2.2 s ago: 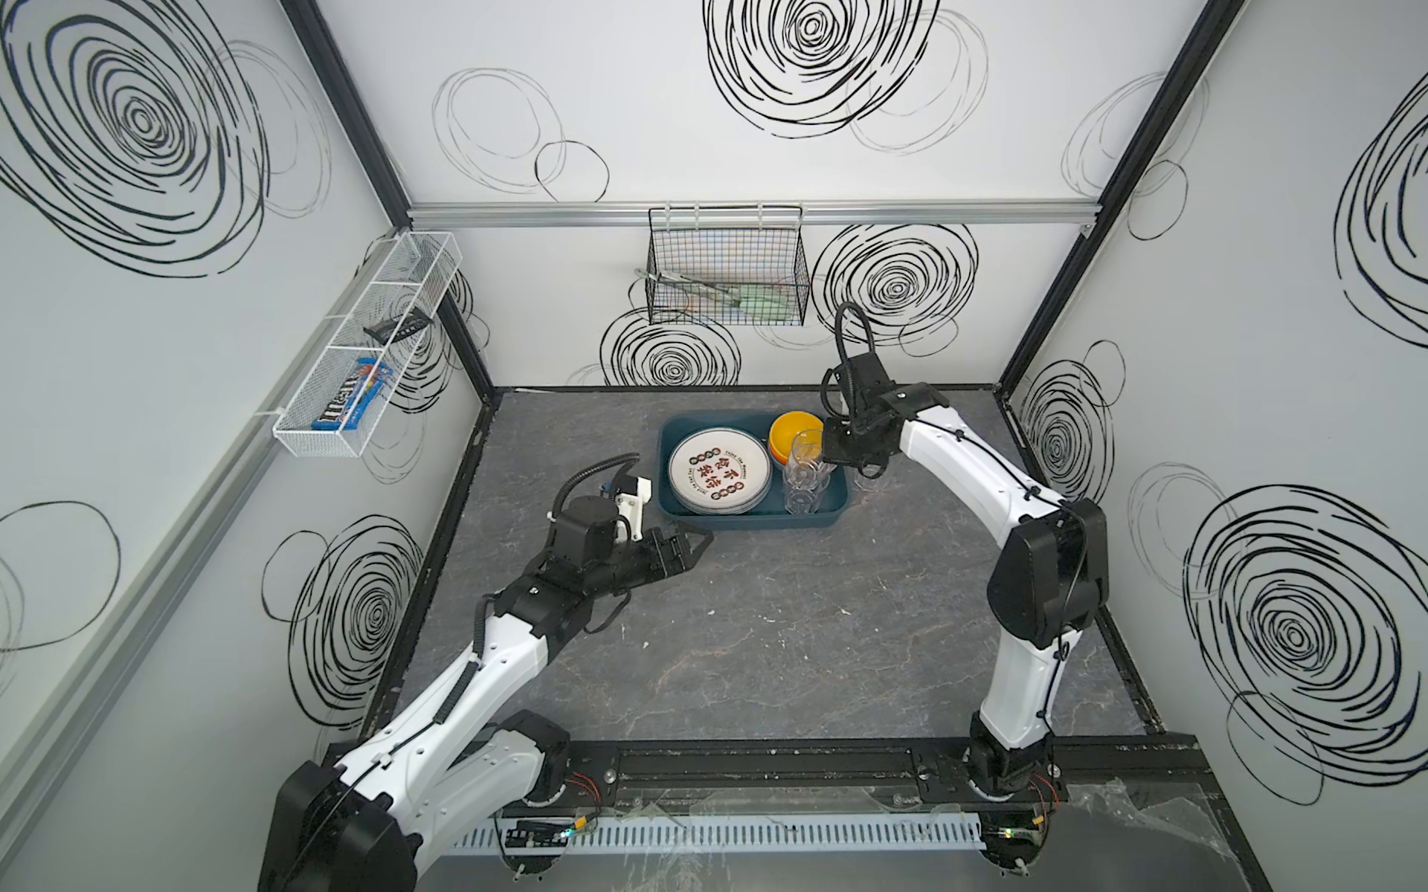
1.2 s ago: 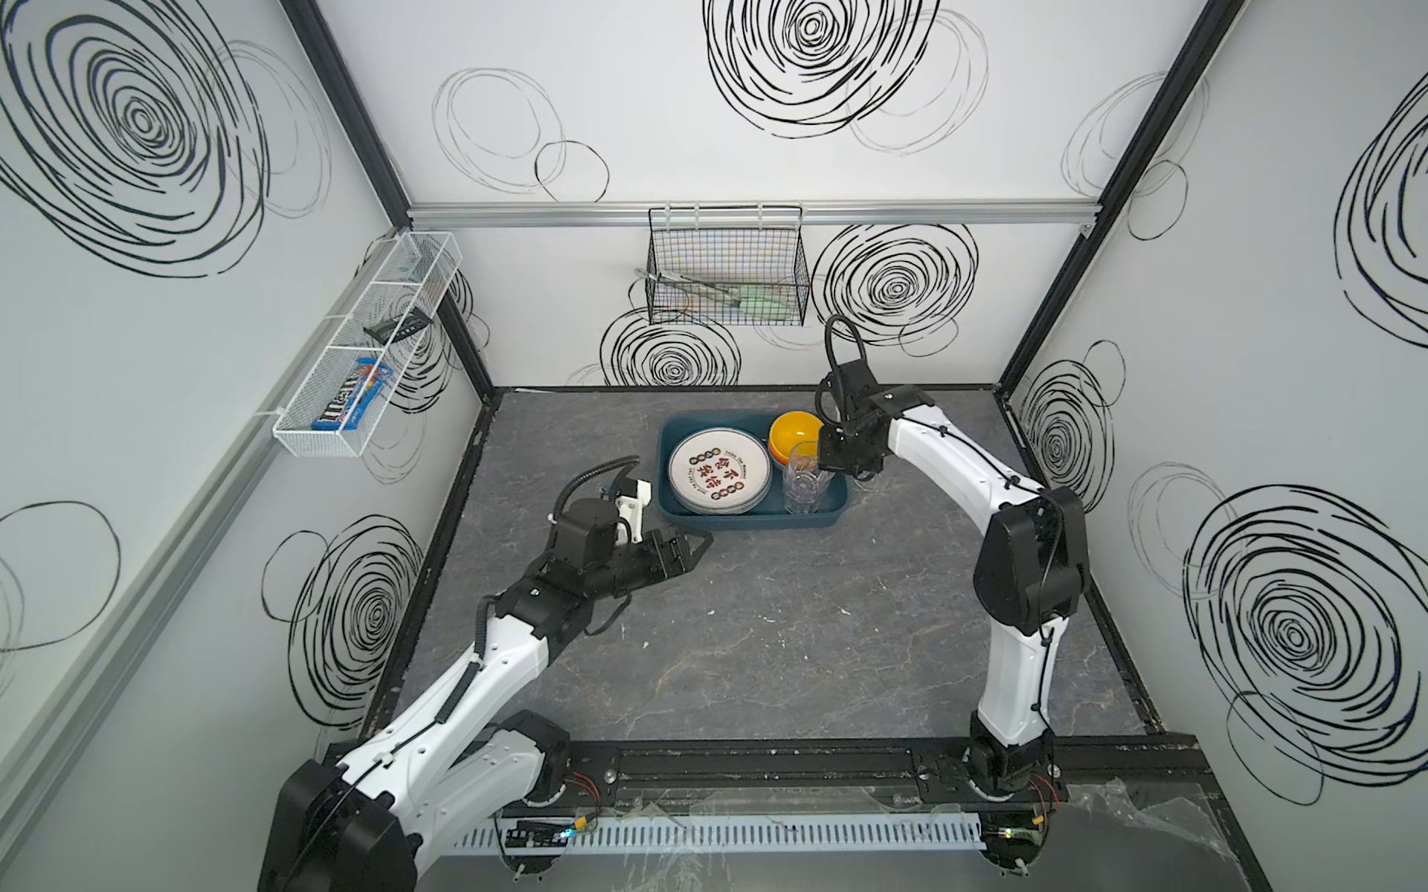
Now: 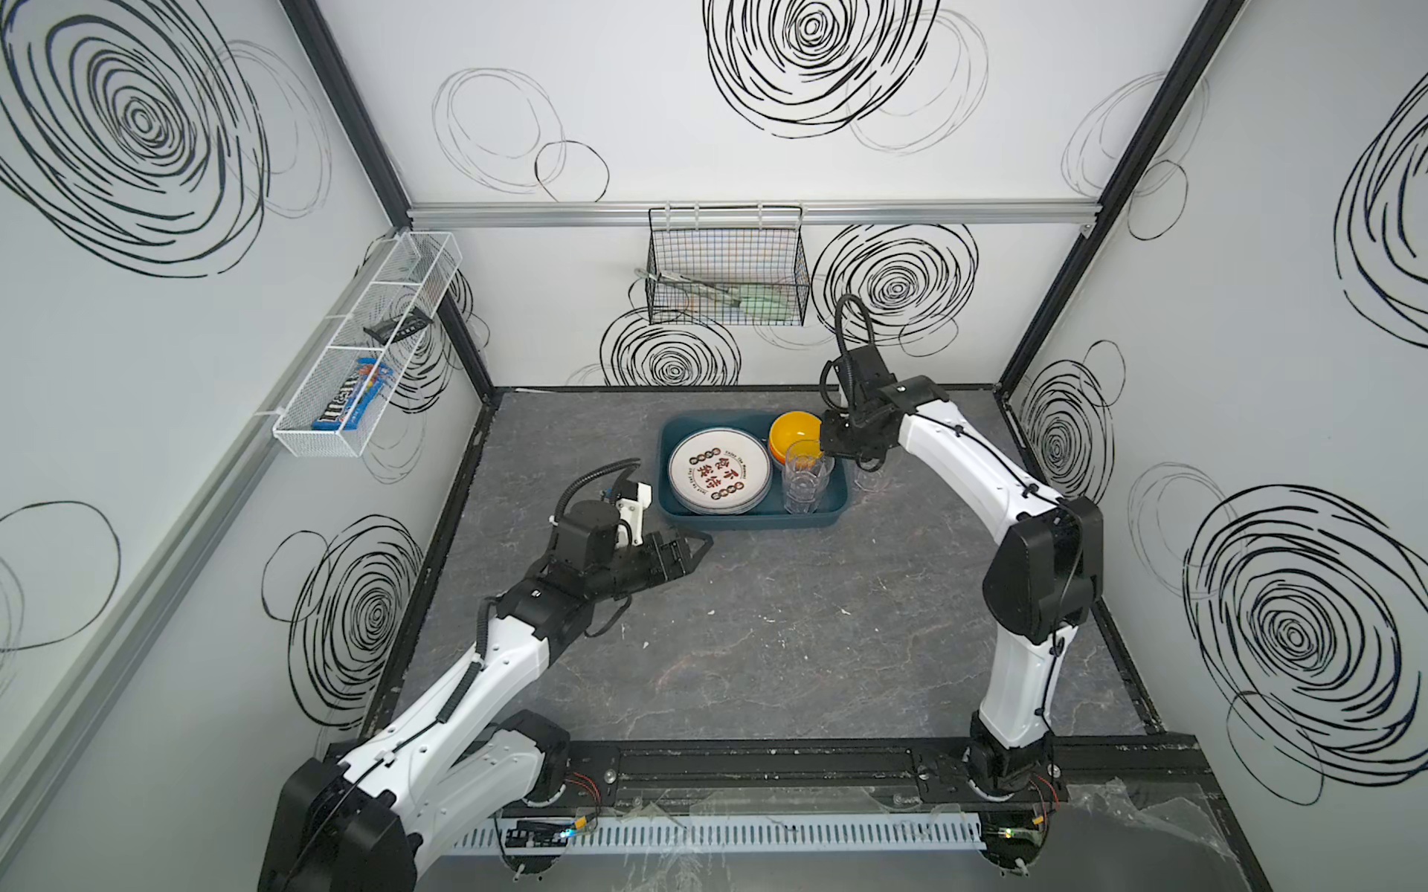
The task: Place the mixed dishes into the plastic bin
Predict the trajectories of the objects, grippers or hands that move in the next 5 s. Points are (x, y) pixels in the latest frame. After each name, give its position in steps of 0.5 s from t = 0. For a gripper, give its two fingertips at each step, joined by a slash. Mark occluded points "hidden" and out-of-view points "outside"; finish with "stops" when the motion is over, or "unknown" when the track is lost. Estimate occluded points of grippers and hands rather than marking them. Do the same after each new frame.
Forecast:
clear plastic cup: (870, 473) (870, 473) (870, 473) (870, 473) (870, 473) (870, 473) (870, 473) (870, 473) (877, 455) (863, 444) (845, 440)
left gripper: (698, 560)/(712, 535) (726, 560)/(740, 535) (751, 559)/(767, 535) (771, 558)/(788, 534) (780, 557)/(798, 533) (779, 557)/(797, 533) (772, 559)/(789, 535) (761, 557)/(779, 533) (745, 553)/(761, 526) (727, 540)/(743, 513) (718, 543)/(734, 517)
right gripper: (821, 450)/(821, 435) (871, 450)/(877, 435) (909, 451)/(921, 436) (904, 452)/(916, 442) (898, 449)/(911, 452) (893, 450)/(905, 458) (891, 454)/(900, 461) (888, 457)/(897, 462) (895, 450)/(901, 442) (884, 444)/(890, 433) (864, 441)/(869, 427)

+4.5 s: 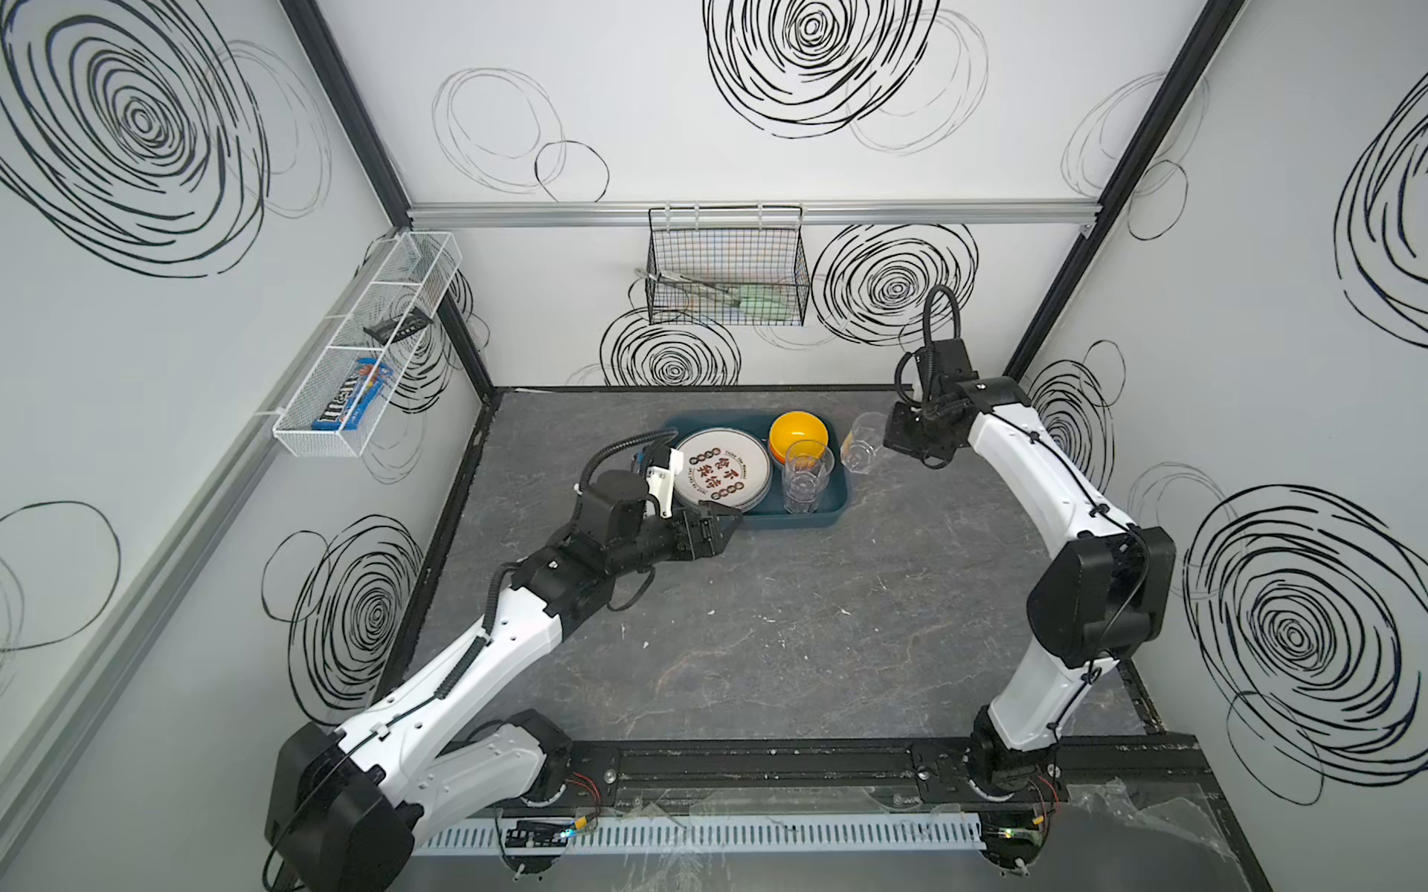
clear plastic cup: (864, 444) (845, 440) (826, 436) (808, 433) (808, 443) (808, 452) (808, 462) stops
left gripper: (727, 540)/(743, 513) (718, 543)/(734, 517) (710, 547)/(725, 520) (701, 551)/(716, 524) (699, 552)/(715, 525) (698, 553)/(714, 527) (698, 553)/(714, 529) (698, 553)/(714, 529) (683, 526)/(692, 500) (634, 542)/(622, 502) (610, 549)/(595, 508)
right gripper: (884, 444)/(890, 433) (864, 441)/(869, 427) (845, 438)/(849, 422) (826, 435)/(828, 417) (824, 439)/(825, 423) (823, 443)/(823, 430) (821, 450)/(821, 437) (821, 446)/(821, 430) (879, 457)/(886, 430) (919, 517)/(930, 493) (929, 534)/(942, 506)

